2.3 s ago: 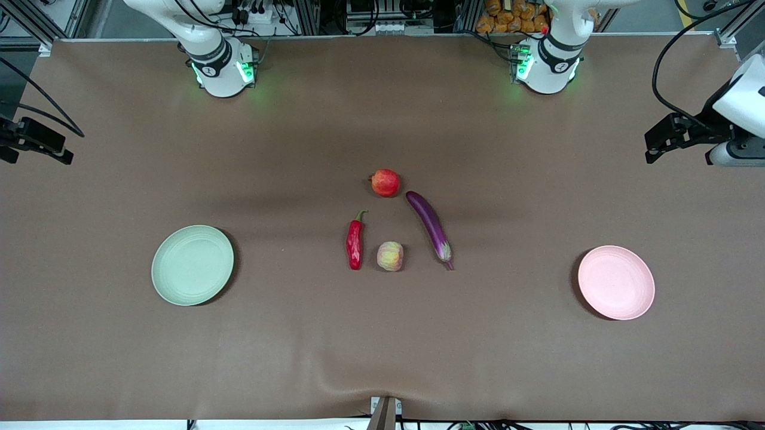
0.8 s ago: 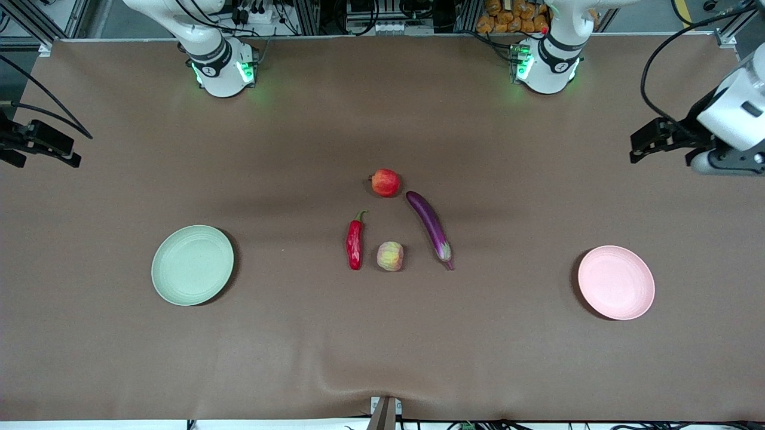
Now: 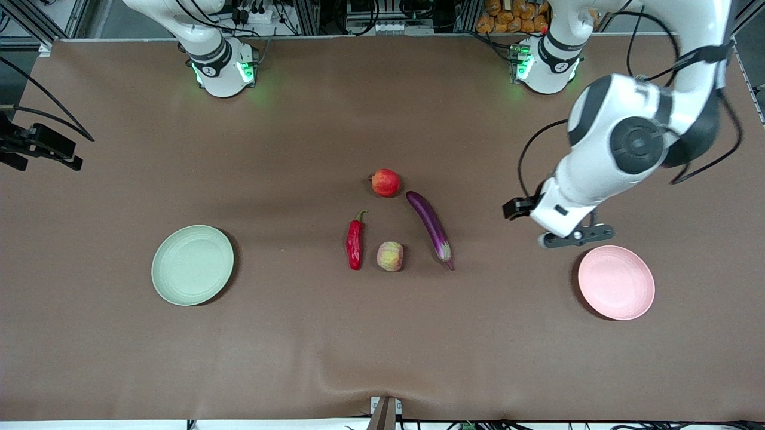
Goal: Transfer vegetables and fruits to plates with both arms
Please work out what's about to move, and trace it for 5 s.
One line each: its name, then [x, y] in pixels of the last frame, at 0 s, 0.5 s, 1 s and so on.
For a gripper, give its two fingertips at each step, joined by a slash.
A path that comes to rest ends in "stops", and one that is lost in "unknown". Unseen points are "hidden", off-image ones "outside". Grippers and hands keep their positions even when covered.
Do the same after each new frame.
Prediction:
purple eggplant: [430, 226] [430, 226] [430, 226] [431, 228] [469, 241] [537, 253] [600, 256] [631, 260] [627, 266] stops
robot's left gripper: [512, 216]/[551, 210] [451, 224]/[483, 213] [426, 235]/[454, 223] [425, 238]/[442, 229] [456, 257]/[467, 251] [543, 267]/[553, 262] [599, 269]/[610, 265] [628, 272]/[639, 270] [625, 279]/[648, 275] [624, 281]/[654, 277] [612, 285]/[641, 278]
robot's right gripper: [29, 166]/[79, 166] [32, 170]/[83, 169] [33, 170]/[84, 169] [33, 170]/[84, 169] [33, 170]/[84, 169] [33, 170]/[84, 169] [54, 180]/[102, 178] [137, 207]/[181, 204] [246, 203]/[280, 214] [318, 238]/[346, 254] [362, 248]/[387, 265]

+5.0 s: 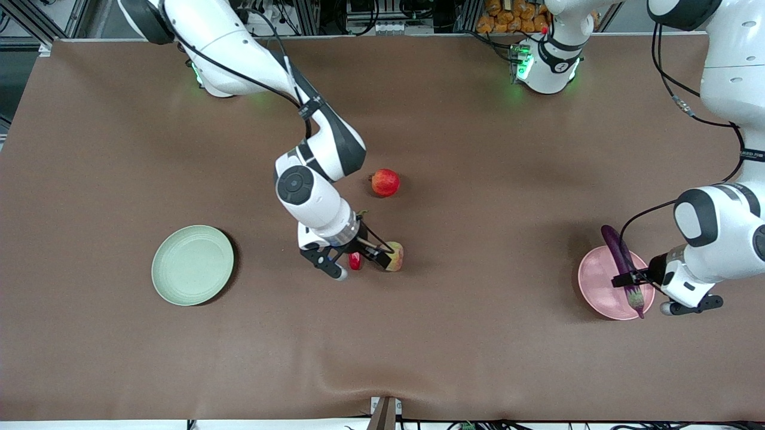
pale yellow peach: [390, 256] [390, 256] [391, 258] [360, 255] [273, 258] [199, 263] [183, 257] [185, 248] [187, 239] stops
red chili pepper: [355, 242] [355, 242] [355, 242] [355, 242] [355, 242] [355, 242] [355, 245] [355, 249] [355, 252] [416, 284] [500, 323]
robot's left gripper: [614, 284]/[644, 278] [576, 290]/[602, 278] [547, 289]/[573, 275] [511, 283]/[539, 273] [446, 280]/[476, 269] [364, 261]/[397, 256] [339, 245]/[371, 246] [339, 239]/[367, 240] [345, 240]/[356, 240] [377, 287]/[388, 283] [485, 324]/[494, 317]
robot's right gripper: [359, 249]/[385, 265] [373, 247]/[399, 262] [381, 252]/[400, 263] [356, 251]/[375, 265] [266, 258]/[290, 268] [178, 266]/[203, 270] [173, 265]/[195, 267] [169, 260]/[199, 263] [174, 260]/[205, 262] [222, 248]/[253, 257] [318, 208]/[347, 224]

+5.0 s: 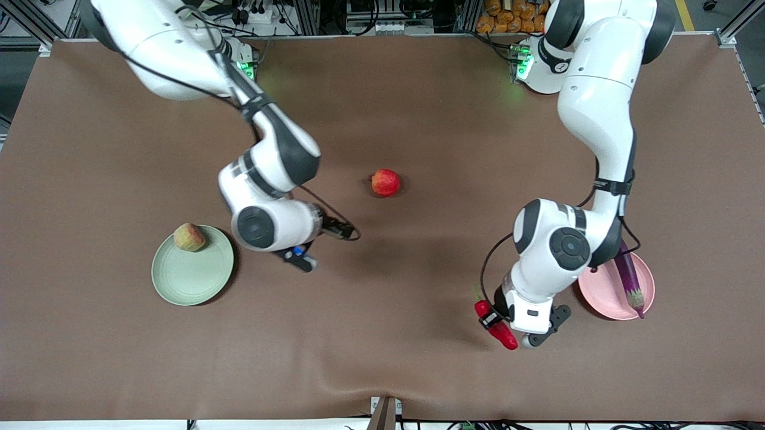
red chili pepper: [495, 324] [564, 311] [599, 278] stops
red pomegranate: [385, 183] [385, 183] [384, 183] [372, 197] [359, 210] [319, 233] [238, 267] [200, 275] [204, 280] stops
robot's left gripper: [482, 325]/[490, 318] [557, 309]/[568, 305] [594, 282]/[607, 279] [601, 275]/[623, 273] [603, 289]/[642, 287] [661, 263]/[706, 255] [669, 195]/[717, 187] [657, 159]/[705, 152] [653, 153]/[701, 147] [644, 152]/[692, 147] [650, 151]/[699, 147]
robot's right gripper: [312, 211]/[342, 227] [356, 181]/[383, 198] [375, 166]/[401, 183] [374, 170]/[398, 187] [373, 181]/[393, 196] [312, 226]/[335, 240] [211, 264]/[238, 270] [183, 271]/[210, 275] [181, 269]/[214, 274] [140, 262]/[180, 267] [118, 206]/[166, 208]

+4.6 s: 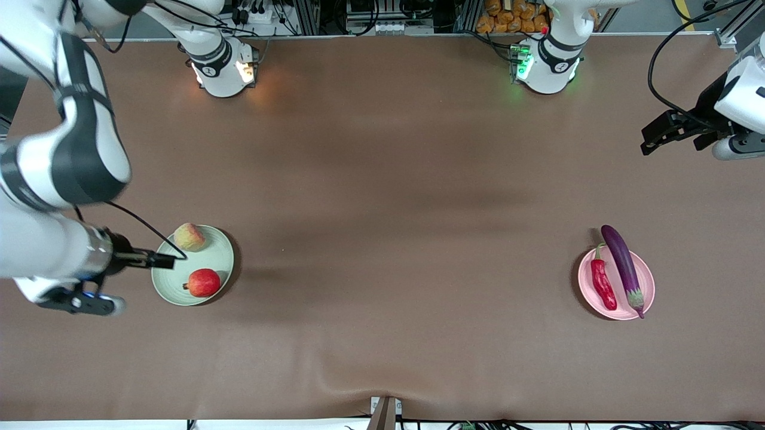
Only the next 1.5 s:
robot's right gripper: [130, 257]/[172, 262] [119, 196]/[168, 197] [118, 190]/[167, 191] [95, 198]/[146, 196]

